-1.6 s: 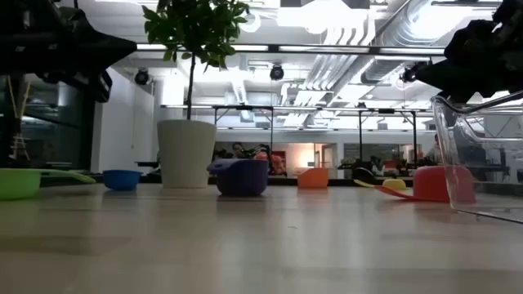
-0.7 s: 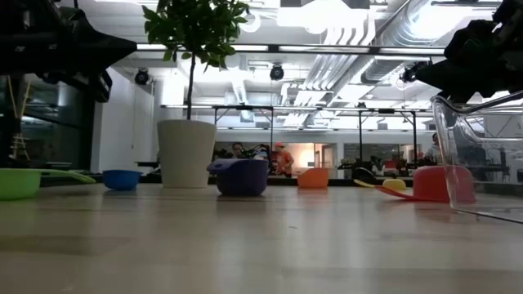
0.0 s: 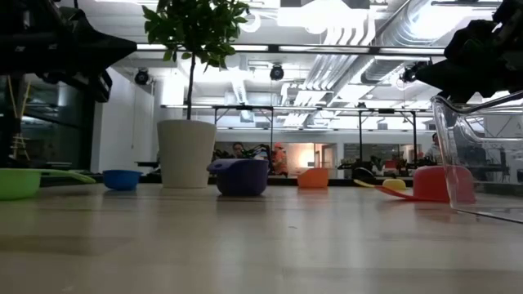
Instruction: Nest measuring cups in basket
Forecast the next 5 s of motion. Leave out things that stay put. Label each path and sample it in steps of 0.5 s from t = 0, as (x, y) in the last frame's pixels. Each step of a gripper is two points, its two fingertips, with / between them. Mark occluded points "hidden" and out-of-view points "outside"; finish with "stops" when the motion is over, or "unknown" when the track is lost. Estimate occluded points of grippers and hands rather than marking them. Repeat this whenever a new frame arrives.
robot's left gripper: (136, 47)/(136, 47) (136, 47)/(136, 47) (136, 47)/(136, 47) (136, 47)/(136, 47) (136, 47)/(136, 47) (136, 47)/(136, 47) (136, 47)/(136, 47) (136, 47)/(136, 47) (136, 47)/(136, 47) (136, 47)/(136, 47) (135, 31)/(135, 30)

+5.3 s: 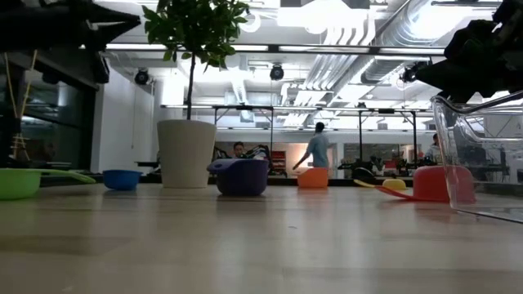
purple measuring cup: (240, 176) (240, 176) (240, 176) (240, 176) (232, 171) (193, 147) (171, 142) (175, 167) (177, 176) stops
robot's left gripper: (144, 24)/(143, 21) (167, 64)/(171, 41) (202, 126)/(218, 108) (211, 159)/(230, 150) (215, 172)/(231, 166) (201, 168)/(202, 167) (156, 144)/(157, 144) (173, 163)/(174, 162) (172, 163)/(176, 161) (179, 79)/(185, 64) outside
robot's right gripper: (418, 77)/(418, 77) (418, 77)/(418, 77) (418, 77)/(418, 77) (418, 77)/(418, 77) (418, 77)/(418, 77) (418, 77)/(418, 77) (418, 77)/(418, 77) (418, 79)/(418, 79) (418, 78)/(418, 78) (418, 78)/(418, 79) (408, 72)/(408, 72)

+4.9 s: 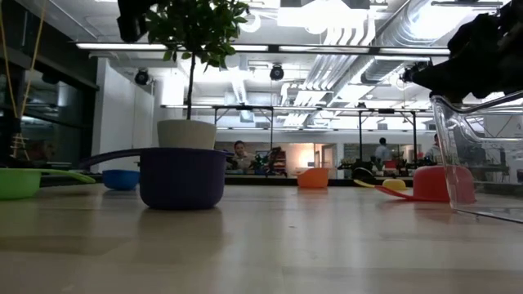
orange measuring cup: (312, 177) (312, 177) (312, 177) (312, 177) (312, 177) (312, 177) (315, 167) (310, 111) (272, 91) (227, 82) (181, 74)
robot's right gripper: (414, 80)/(414, 80) (418, 19)/(418, 19) (346, 35)/(347, 39) (320, 133)/(339, 142) (316, 165)/(332, 170) (325, 169)/(336, 171) (330, 170)/(331, 170) (323, 114)/(323, 114) (285, 53)/(285, 53) (231, 35)/(231, 35) (222, 86)/(222, 86)

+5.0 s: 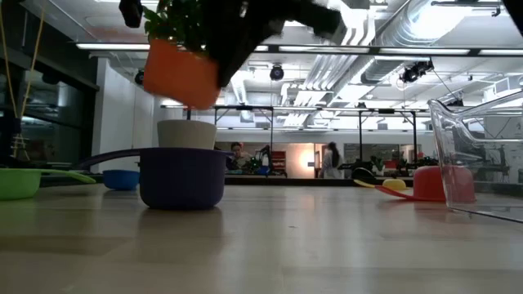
purple measuring cup: (177, 176) (177, 176) (177, 176) (184, 176) (189, 176) stops
orange measuring cup: (181, 74) (181, 97) (181, 116) (185, 145) (188, 169) stops
robot's left gripper: outside outside outside outside outside outside outside outside outside outside (104, 38)/(104, 37)
robot's right gripper: (222, 86)/(222, 86) (235, 119)/(235, 119) (228, 122)/(228, 122) (215, 98)/(246, 109) (161, 121)/(166, 122) (119, 142)/(119, 142) (99, 98)/(99, 98) (63, 94)/(63, 94) (308, 72)/(308, 72) (376, 107)/(376, 107) (363, 106)/(363, 106)

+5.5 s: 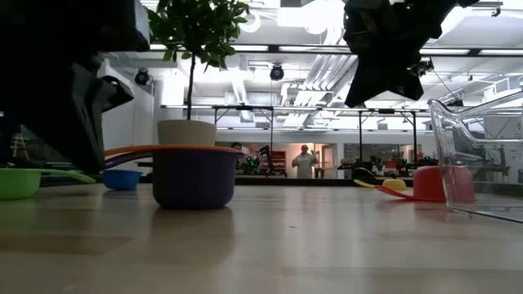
purple measuring cup: (189, 176) (189, 177) (189, 177) (184, 177) (177, 177) stops
red measuring cup: (439, 185) (439, 185) (439, 185) (439, 185) (439, 185) (439, 185) (439, 185) (439, 185) (440, 185) (435, 180) (380, 141)
robot's left gripper: (98, 175)/(98, 175) (113, 181)/(113, 181) (136, 180)/(136, 180) (152, 177)/(152, 177) (132, 157)/(132, 157) (148, 65)/(148, 65) (152, 61)/(152, 61) stops
robot's right gripper: (348, 105)/(348, 105) (314, 105)/(314, 105) (244, 169)/(244, 169) (219, 169)/(219, 169) (258, 166)/(258, 166) (364, 132)/(364, 132) (348, 129)/(373, 139) (355, 173)/(383, 168) (379, 200)/(408, 192) (400, 195)/(404, 194) (367, 96)/(367, 96)

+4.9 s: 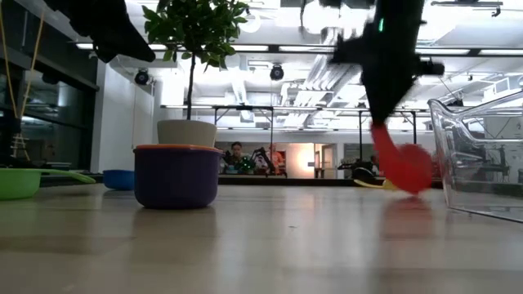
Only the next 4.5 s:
purple measuring cup: (177, 177) (177, 177) (177, 177) (177, 177) (177, 177) (177, 177) (177, 177) (197, 178) (211, 179) (215, 179)
orange measuring cup: (177, 170) (177, 170) (177, 170) (177, 170) (177, 170) (177, 170) (177, 170) (198, 170) (211, 171) (215, 171)
red measuring cup: (403, 164) (287, 47) (238, 80) (190, 113) (206, 97) (239, 70) (270, 40) (289, 64) (293, 85) (289, 87)
robot's left gripper: (155, 59)/(155, 59) (155, 59)/(155, 59) (157, 56)/(157, 56) (157, 56)/(157, 56) (157, 56)/(157, 56) (143, 72)/(143, 72) (148, 191)/(148, 191) (159, 186)/(159, 186) (145, 171)/(145, 171) (172, 173)/(172, 173)
robot's right gripper: (377, 125)/(378, 125) outside (260, 7)/(260, 8) (237, 54)/(237, 54) (236, 72)/(236, 72) (256, 16)/(256, 16) outside outside (320, 28)/(320, 28) (319, 29)/(319, 29)

